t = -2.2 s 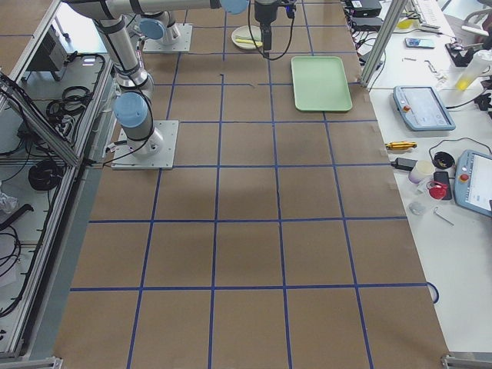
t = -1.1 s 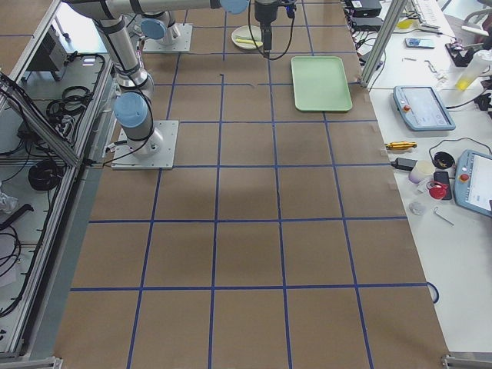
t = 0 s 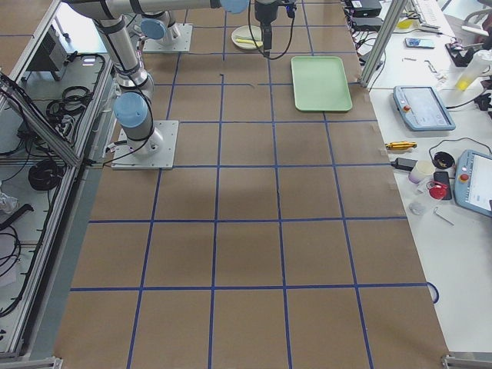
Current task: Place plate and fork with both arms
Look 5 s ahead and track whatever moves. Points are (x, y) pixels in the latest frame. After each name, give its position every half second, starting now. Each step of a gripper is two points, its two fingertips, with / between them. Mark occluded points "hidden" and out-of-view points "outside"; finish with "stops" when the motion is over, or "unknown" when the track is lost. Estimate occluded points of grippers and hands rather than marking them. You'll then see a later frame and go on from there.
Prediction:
cream round plate: (249, 38) (249, 38) (249, 38) (249, 38) (249, 38) (249, 38) (249, 38) (250, 38) (259, 39) (268, 40) (282, 46)
yellow plastic fork: (249, 42) (249, 42) (249, 42) (249, 42) (249, 42) (249, 42) (249, 42) (250, 42) (259, 43) (267, 45) (282, 51)
pale green spoon: (248, 38) (248, 38) (248, 38) (248, 38) (248, 38) (248, 38) (248, 38) (249, 38) (258, 39) (266, 41) (281, 47)
robot's left gripper: outside outside outside outside/(260, 2) (255, 4)/(255, 12) (247, 14)/(247, 21) (245, 23)/(245, 29) (246, 24)/(246, 26) (252, 26)/(252, 27) (263, 28)/(263, 28) (279, 32)/(279, 33)

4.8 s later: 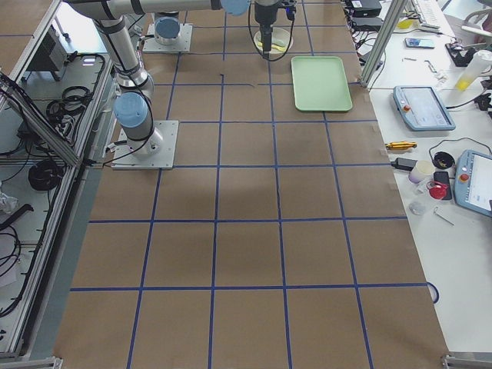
cream round plate: (273, 41) (297, 54) (320, 66) (325, 74) (326, 77) stops
yellow plastic fork: (272, 46) (296, 59) (319, 72) (323, 80) (324, 83) stops
pale green spoon: (271, 42) (295, 55) (317, 67) (321, 75) (322, 78) stops
robot's left gripper: (270, 30)/(270, 30) (296, 39)/(296, 40) (311, 55)/(312, 55) (316, 63)/(316, 64) (316, 65)/(316, 66) (314, 63)/(317, 65) (303, 42)/(307, 48) (281, 13)/(282, 23) outside/(269, 0) outside outside

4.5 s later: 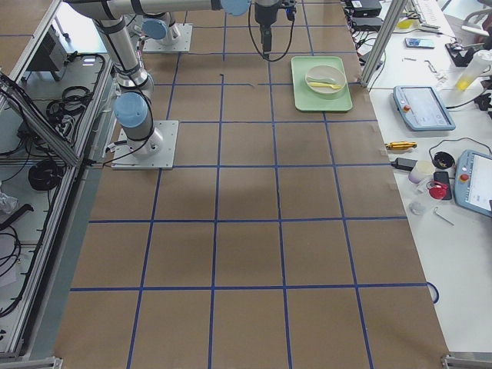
robot's right gripper: (264, 45)/(266, 59) (270, 46)/(271, 61) (295, 54)/(296, 68) (320, 68)/(317, 81) (327, 74)/(324, 85) (326, 76)/(324, 84) (325, 80)/(323, 85) (323, 82)/(321, 88) (322, 84)/(321, 88) (321, 85)/(321, 87) (322, 80)/(322, 81)

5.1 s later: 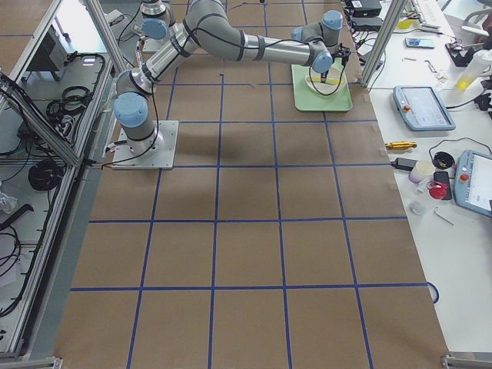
yellow plastic fork: (324, 81) (322, 89) (320, 96) (321, 98) (321, 100) (320, 103) stops
robot's right gripper: (322, 80)/(322, 81) (318, 92)/(318, 93) (315, 98)/(315, 99) (316, 98)/(317, 99) (315, 97)/(316, 105) (313, 90)/(316, 105) (295, 75)/(298, 90) (265, 57)/(267, 72) (261, 53)/(263, 68) stops

